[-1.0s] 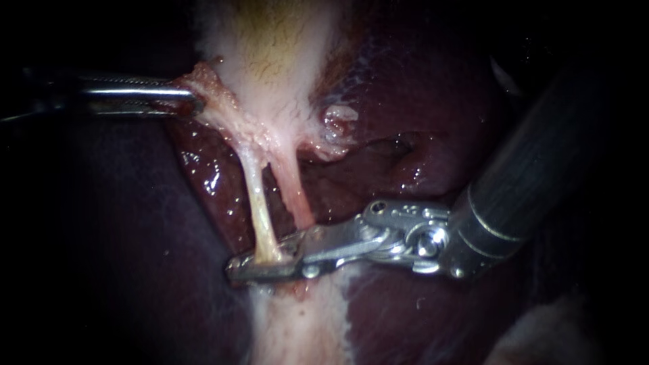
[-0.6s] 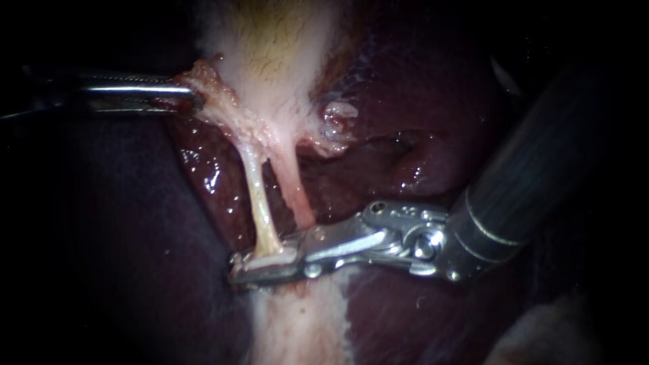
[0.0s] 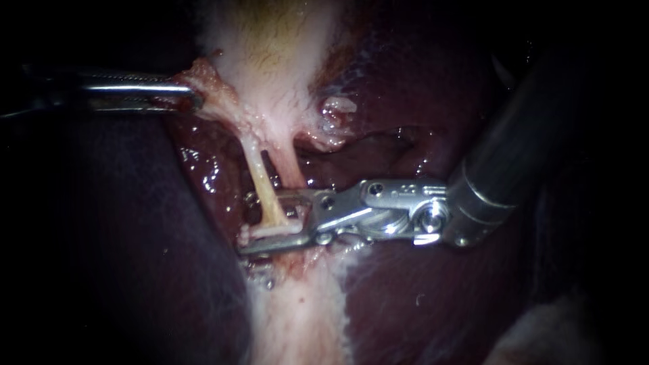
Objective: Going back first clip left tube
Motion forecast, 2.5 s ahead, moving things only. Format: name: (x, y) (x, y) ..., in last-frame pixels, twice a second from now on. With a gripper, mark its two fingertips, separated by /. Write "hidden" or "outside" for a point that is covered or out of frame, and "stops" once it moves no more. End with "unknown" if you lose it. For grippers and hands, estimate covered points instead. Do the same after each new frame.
white surgical clip: (271, 230) (271, 231) (271, 231) (274, 233) (284, 240) (288, 241)
gallbladder tissue with two tubes: (272, 114) (272, 114) (272, 114) (275, 116) (287, 122) (293, 124)
left gripper: (202, 93)/(200, 104) (202, 93)/(200, 104) (202, 93)/(200, 104) (207, 97)/(205, 108) (228, 107)/(225, 119) (242, 111)/(239, 122)
right gripper: (246, 199)/(239, 249) (294, 184)/(295, 246) (377, 178)/(380, 241) (388, 178)/(391, 242) stops

